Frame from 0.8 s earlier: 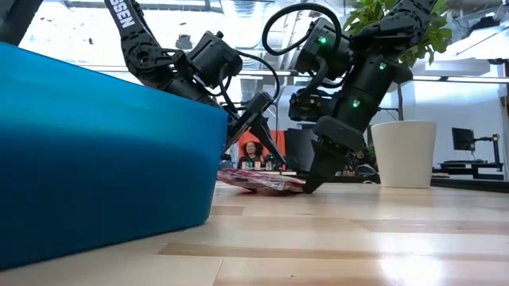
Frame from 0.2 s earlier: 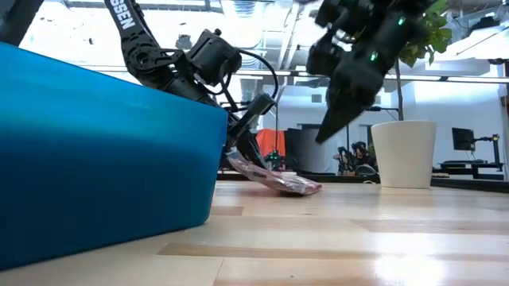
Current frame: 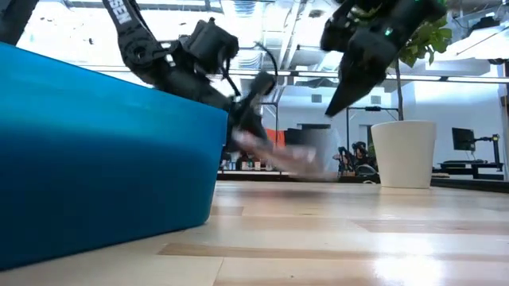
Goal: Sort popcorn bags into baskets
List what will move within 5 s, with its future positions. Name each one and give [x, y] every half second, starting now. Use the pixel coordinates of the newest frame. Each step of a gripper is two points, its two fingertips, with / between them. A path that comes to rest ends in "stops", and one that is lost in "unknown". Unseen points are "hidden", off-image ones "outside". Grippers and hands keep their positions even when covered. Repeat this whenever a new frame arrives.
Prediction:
red and white popcorn bag: [282, 157] [262, 11] hidden hidden [54, 59] [76, 70] [66, 78] hidden hidden hidden hidden
robot's left gripper: [280, 160]/[281, 159] [249, 13]/[250, 13] outside outside outside [6, 24]/[7, 21] [13, 43]/[19, 32] [10, 81]/[38, 35] [109, 5]/outside outside outside
robot's right gripper: [330, 113]/[330, 113] [349, 81]/[349, 81] [349, 88]/[349, 88] [348, 87]/[348, 88] [348, 87]/[348, 88] [348, 87]/[348, 88] [348, 87]/[348, 88] [348, 87]/[348, 88] [351, 58]/[350, 59] outside outside

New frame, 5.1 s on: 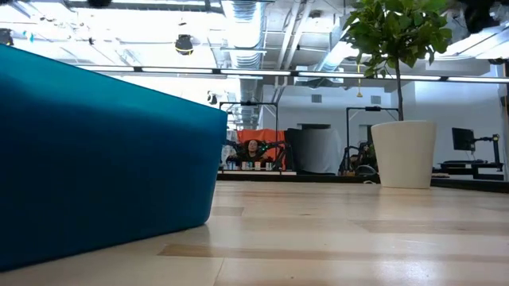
robot's left gripper: outside outside outside outside outside outside [89, 42]/[54, 13] [86, 55]/[51, 28] stops
robot's right gripper: outside [426, 20]/[425, 23] [402, 79]/[401, 81] [402, 82]/[401, 84] [401, 86]/[400, 88] [398, 101]/[397, 102] [398, 105]/[397, 106] stops

